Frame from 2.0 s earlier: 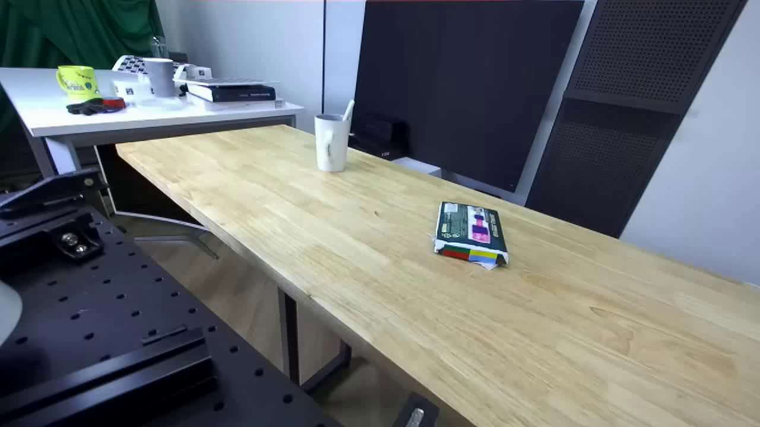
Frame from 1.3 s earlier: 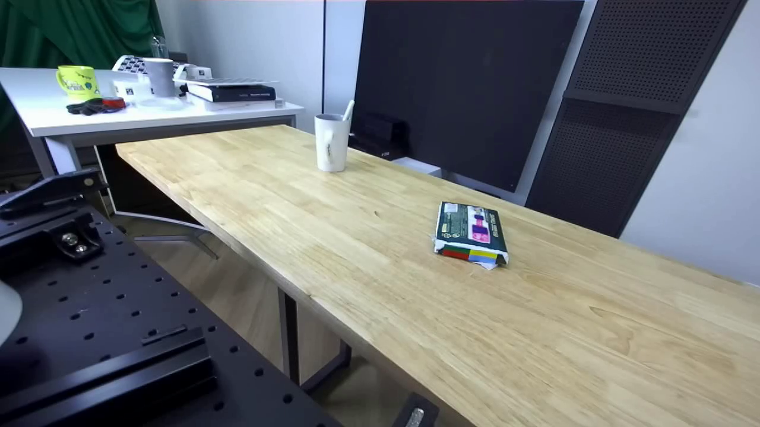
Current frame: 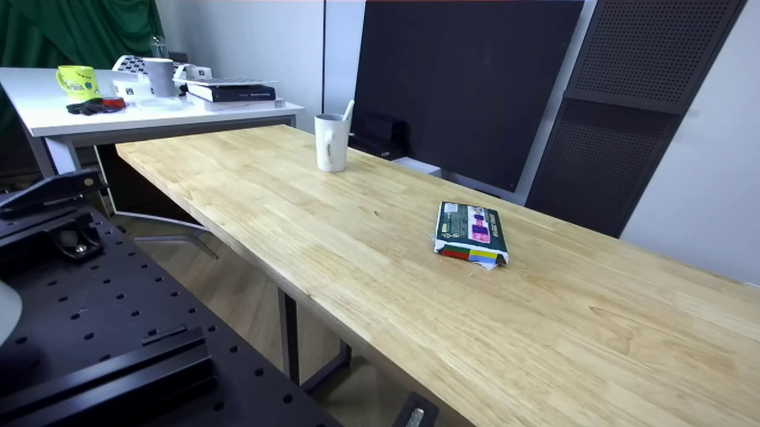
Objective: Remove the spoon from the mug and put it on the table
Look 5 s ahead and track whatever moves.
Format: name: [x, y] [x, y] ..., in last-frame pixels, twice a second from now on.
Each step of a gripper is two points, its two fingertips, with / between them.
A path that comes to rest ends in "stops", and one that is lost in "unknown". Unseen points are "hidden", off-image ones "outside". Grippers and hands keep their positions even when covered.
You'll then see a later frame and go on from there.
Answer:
black two-finger gripper: outside outside [314, 45]/[374, 59] [311, 52]/[369, 66] [310, 61]/[364, 75] [322, 77]/[370, 90] [329, 86]/[372, 97] [331, 93]/[371, 102] [334, 97]/[373, 104] [337, 101]/[375, 107] [336, 103]/[372, 110]

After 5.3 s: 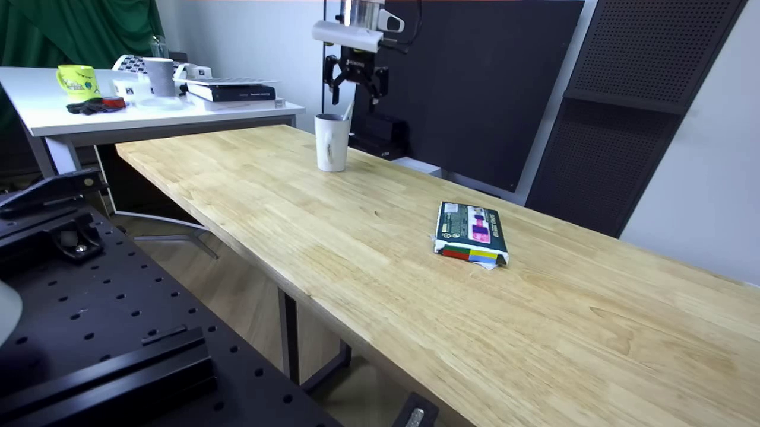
white-handled metal spoon: [340, 133] [340, 133] [340, 133] [342, 126] [348, 106] [355, 87] [356, 88] [348, 121] [340, 153] [331, 185] [325, 204]
black two-finger gripper: [335, 104]/[370, 111] [336, 107]/[365, 113] [338, 109]/[360, 114] [341, 103]/[358, 108] [349, 82]/[362, 85] [357, 60]/[367, 62] [362, 61]/[370, 63] [362, 95]/[370, 99] [355, 122]/[367, 128] [347, 147]/[362, 155] [342, 163]/[359, 171]

